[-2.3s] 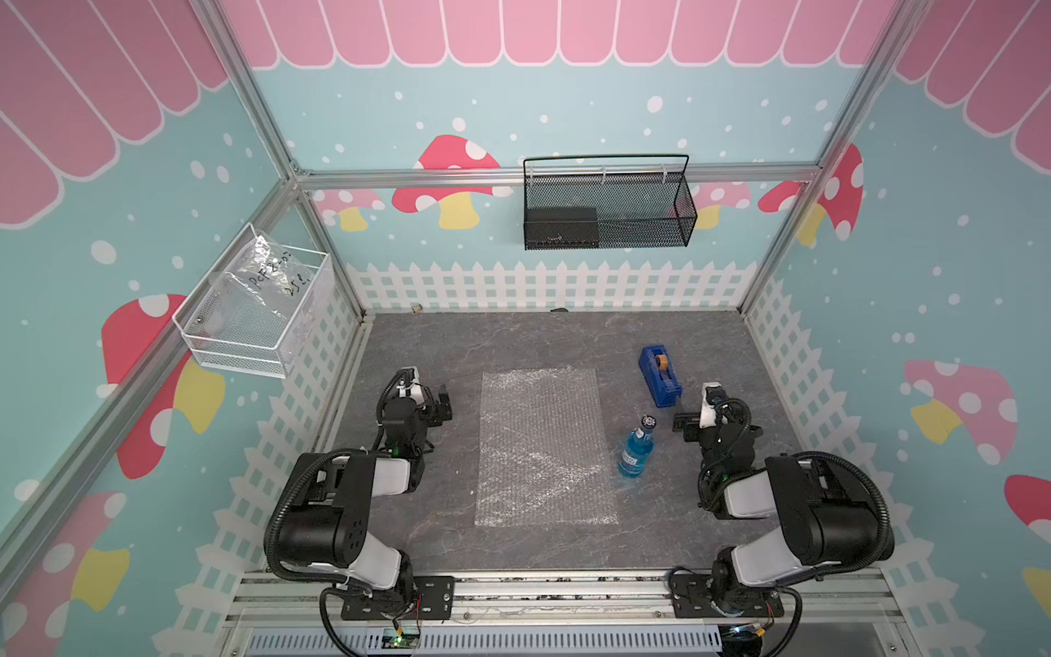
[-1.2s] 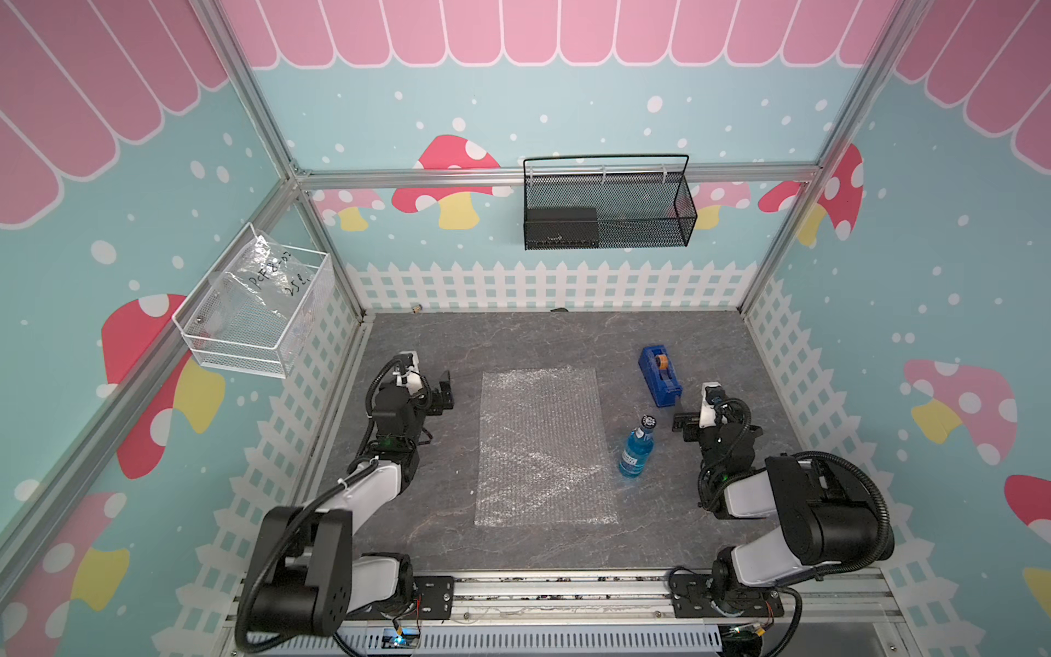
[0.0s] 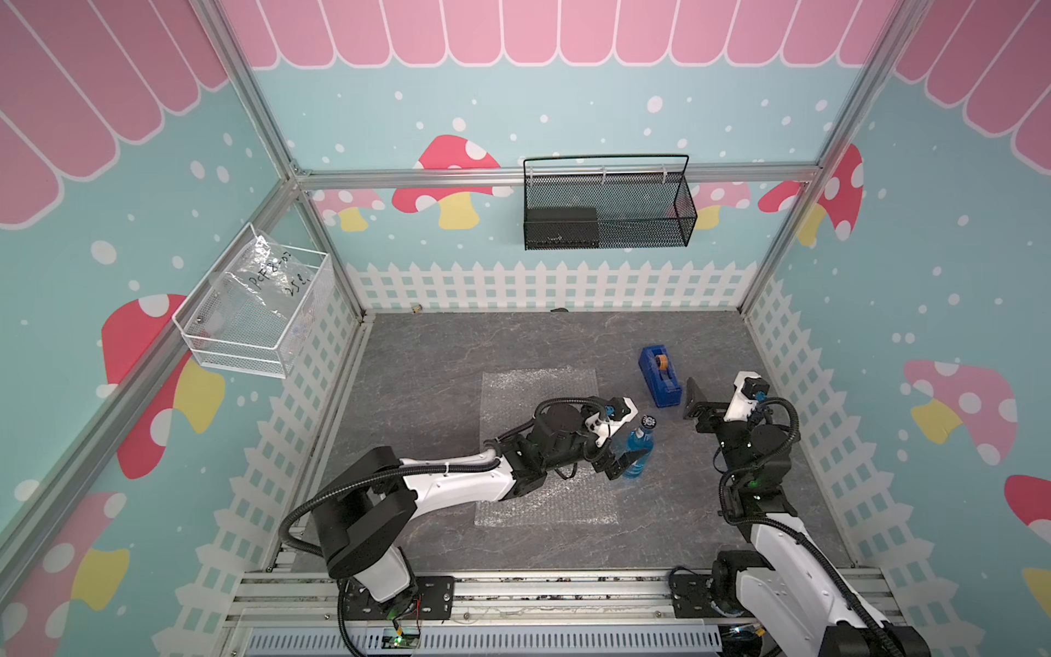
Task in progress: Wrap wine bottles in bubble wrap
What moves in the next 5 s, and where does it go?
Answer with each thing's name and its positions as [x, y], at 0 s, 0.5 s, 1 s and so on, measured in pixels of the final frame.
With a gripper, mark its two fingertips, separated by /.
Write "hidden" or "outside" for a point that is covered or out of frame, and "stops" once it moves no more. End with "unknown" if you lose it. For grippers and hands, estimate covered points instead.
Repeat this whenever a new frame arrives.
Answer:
blue glass bottle: [636, 448] [639, 450] [591, 389] [565, 376] [561, 375] [552, 368] [543, 444] [542, 469] [545, 476] stops
robot's left gripper: [622, 408]/[647, 450] [657, 423]/[667, 439] [602, 359]/[611, 368] [559, 331]/[568, 339] [554, 339]/[563, 347] [466, 327]/[513, 341] [338, 380]/[402, 377] [357, 382]/[419, 383] stops
robot's right gripper: [690, 379]/[733, 382] [690, 388]/[732, 389] [659, 378]/[696, 363] [571, 412]/[589, 365] [545, 408]/[558, 368] [547, 391]/[556, 368] [563, 468]/[562, 445] [562, 486]/[560, 463] [562, 489]/[560, 466] [564, 495]/[562, 472] [563, 497]/[561, 475]

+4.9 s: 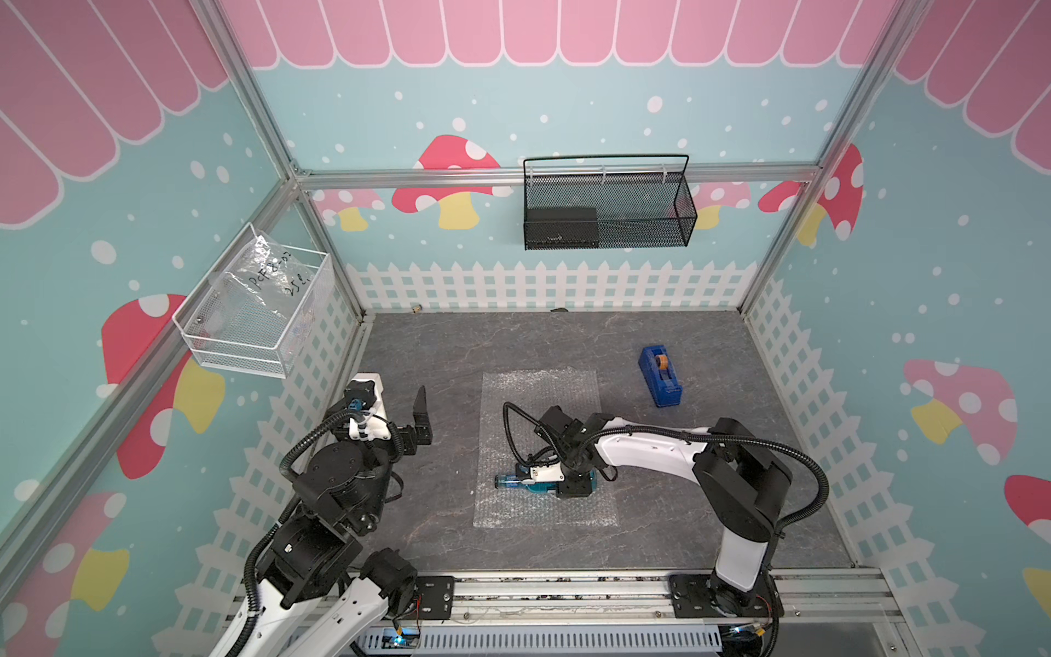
clear bubble wrap sheet: [544, 448] [542, 450] [542, 450] [542, 450] [542, 450] [542, 450] [541, 444] [540, 434] stops
robot's left gripper: [363, 387]/[423, 388] [360, 389]/[420, 390] [370, 385]/[429, 390] [408, 357]/[461, 367] [408, 344]/[462, 352] [411, 344]/[464, 352] [457, 371]/[498, 398] [495, 400]/[519, 442] [516, 437]/[528, 482] [525, 452]/[534, 496] [537, 465]/[541, 507]
robot's right gripper: [563, 496]/[561, 474] [559, 499]/[557, 469] [552, 482]/[554, 437] [577, 535]/[574, 498] [573, 546]/[570, 519] [567, 522]/[567, 520] [566, 497]/[566, 496] [567, 463]/[567, 462] [563, 449]/[563, 447] stops

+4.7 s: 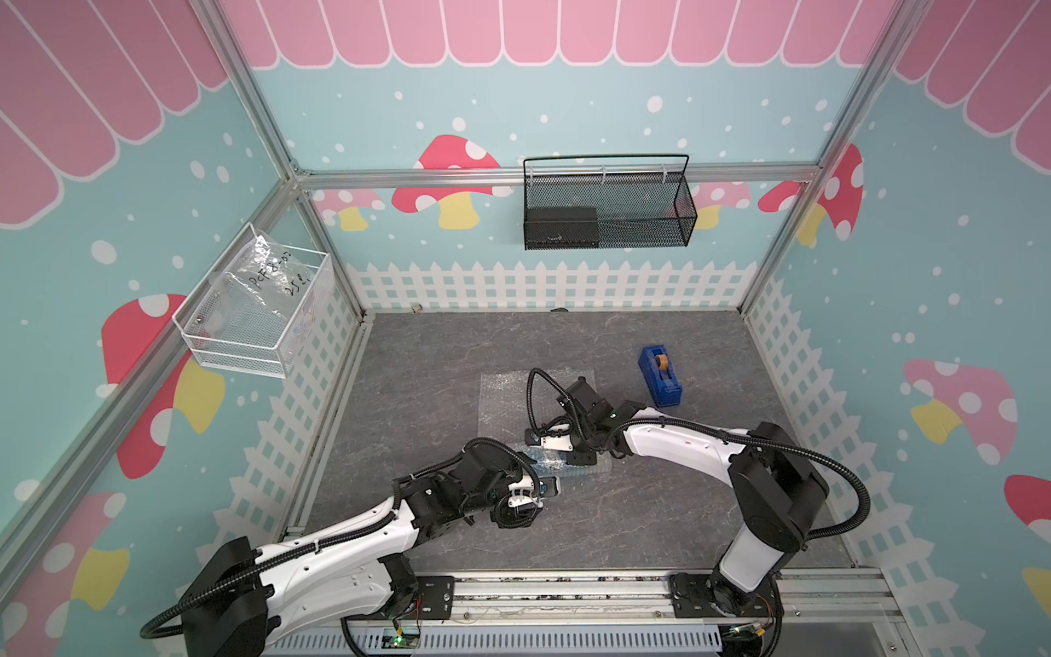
blue glass bottle: [549, 462] [549, 462] [549, 462] [549, 462] [549, 462] [549, 459] [549, 458] [549, 456] [540, 430] [522, 361] [529, 337]
clear bubble wrap sheet: [542, 427] [542, 427] [542, 427] [542, 427] [542, 427] [542, 425] [541, 423] [540, 422] [529, 410] [517, 365] [539, 333]
robot's left gripper: [535, 464]/[540, 508] [540, 458]/[543, 499] [541, 450]/[545, 489] [538, 447]/[542, 486] [541, 444]/[546, 480] [542, 448]/[546, 481] [540, 447]/[544, 477] [540, 449]/[544, 471] [537, 447]/[542, 466] [507, 363]/[522, 381] [520, 338]/[537, 355]
robot's right gripper: [560, 447]/[560, 446] [563, 446]/[563, 444] [563, 446]/[563, 441] [560, 443]/[560, 436] [581, 409]/[584, 399] [591, 372]/[596, 361] [602, 360]/[609, 349] [604, 359]/[610, 348] [620, 343]/[643, 324] [586, 396]/[598, 385] [581, 375]/[578, 349]

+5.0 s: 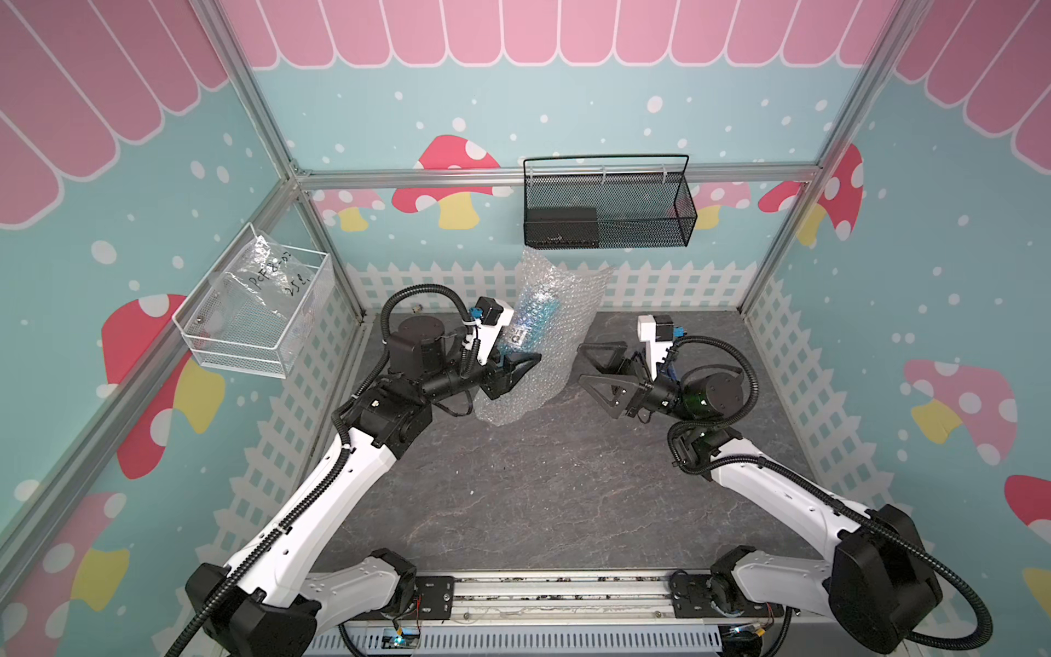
blue glass bottle: [529, 337] [537, 332] [548, 335] [557, 337] [547, 332] [549, 299] [547, 308] [545, 306] [545, 302] [546, 306] [547, 311]
clear bubble wrap sheet: [539, 333] [553, 332] [539, 325] [527, 320] [516, 322] [534, 273] [530, 288] [528, 285] [533, 283] [530, 291] [528, 299]
robot's left gripper: [520, 338]/[537, 355] [538, 345]/[550, 363] [552, 352]/[558, 372] [562, 360]/[567, 378] [557, 351]/[568, 379] [501, 327]/[547, 362] [506, 316]/[560, 337] [509, 304]/[558, 312] [530, 299]/[557, 309] [537, 297]/[559, 316] [563, 316]/[570, 343]
robot's right gripper: [581, 375]/[578, 349] [571, 359]/[562, 327] [557, 356]/[543, 320] [544, 357]/[523, 322] [528, 343]/[519, 323] [515, 276]/[535, 263] [507, 292]/[528, 280] [505, 286]/[526, 275] [510, 280]/[530, 269] [513, 291]/[519, 266] [525, 318]/[514, 282]

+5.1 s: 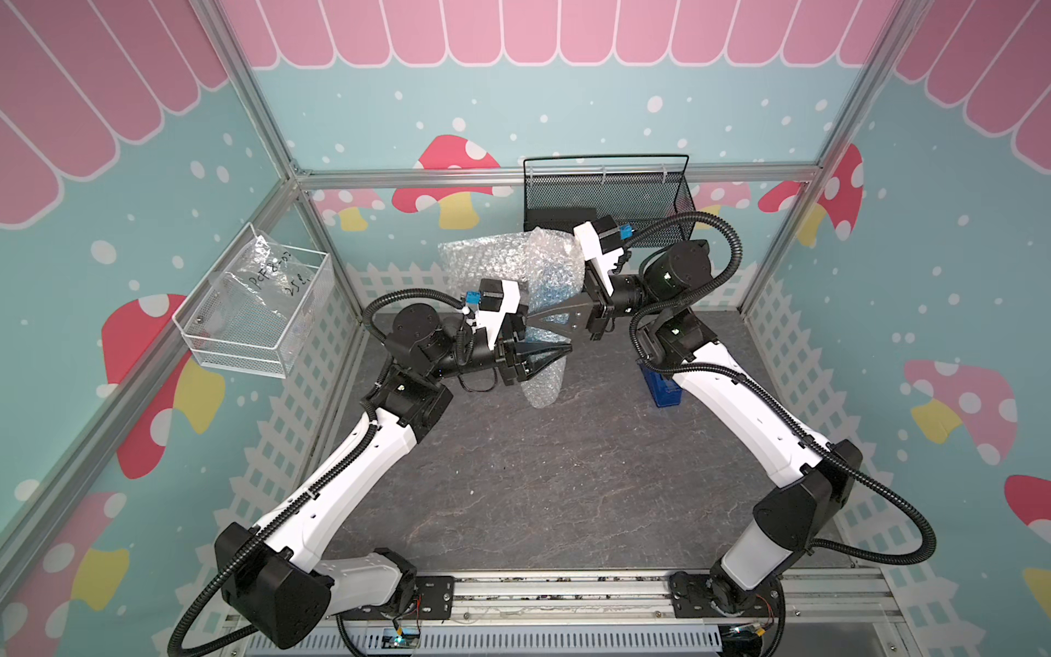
blue glass bottle: [547, 312] [537, 299] [535, 294] [539, 290] [550, 306] [553, 321] [545, 308] [538, 308] [535, 310] [534, 317] [535, 331]
clear bubble wrap sheet: [527, 301] [525, 282] [525, 277] [529, 272] [540, 292] [545, 318] [544, 305] [536, 307] [530, 310] [530, 318] [534, 335]
robot's left gripper: [565, 321]/[571, 347] [505, 313]/[548, 344] [513, 307]/[563, 332] [533, 307]/[549, 315] [556, 332]/[565, 347] [566, 349]/[572, 371] [474, 317]/[521, 352] [517, 313]/[565, 345] [524, 300]/[555, 316] [525, 305]/[550, 326] [555, 339]/[566, 370]
robot's right gripper: [525, 315]/[516, 291] [504, 280]/[516, 259] [500, 271]/[518, 254] [503, 263]/[522, 246] [515, 307]/[523, 262] [529, 322]/[520, 295] [515, 275]/[532, 258] [507, 275]/[528, 262] [497, 283]/[515, 270] [491, 299]/[509, 269] [513, 332]/[504, 292]

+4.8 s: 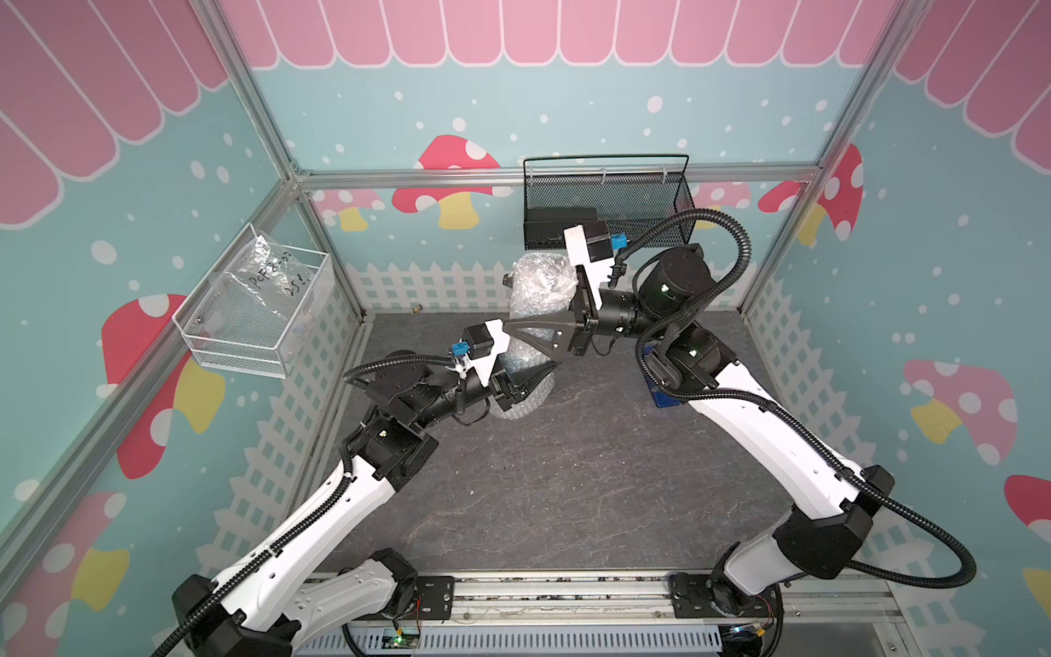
blue glass bottle: [534, 330] [536, 333] [533, 324] [531, 317] [528, 313] [529, 323] [532, 337] [526, 330] [531, 321] [533, 314] [526, 309]
clear bubble wrap sheet: [532, 333] [536, 338] [533, 327] [531, 318] [528, 312] [529, 324] [531, 343] [526, 335] [532, 326] [535, 317] [527, 310]
robot's left gripper: [544, 330]/[560, 360] [542, 328]/[566, 377] [493, 312]/[540, 352] [509, 304]/[561, 333] [516, 297]/[545, 311] [522, 310]/[544, 335] [551, 340]/[561, 370] [512, 317]/[547, 348] [515, 308]/[554, 337] [514, 303]/[558, 325] [514, 300]/[540, 310]
robot's right gripper: [504, 324]/[503, 283] [512, 325]/[504, 297] [503, 281]/[516, 265] [495, 278]/[513, 265] [499, 267]/[517, 255] [500, 308]/[500, 275] [512, 330]/[499, 301] [499, 286]/[508, 271] [503, 275]/[518, 265] [509, 266]/[526, 257] [512, 259]/[529, 252]

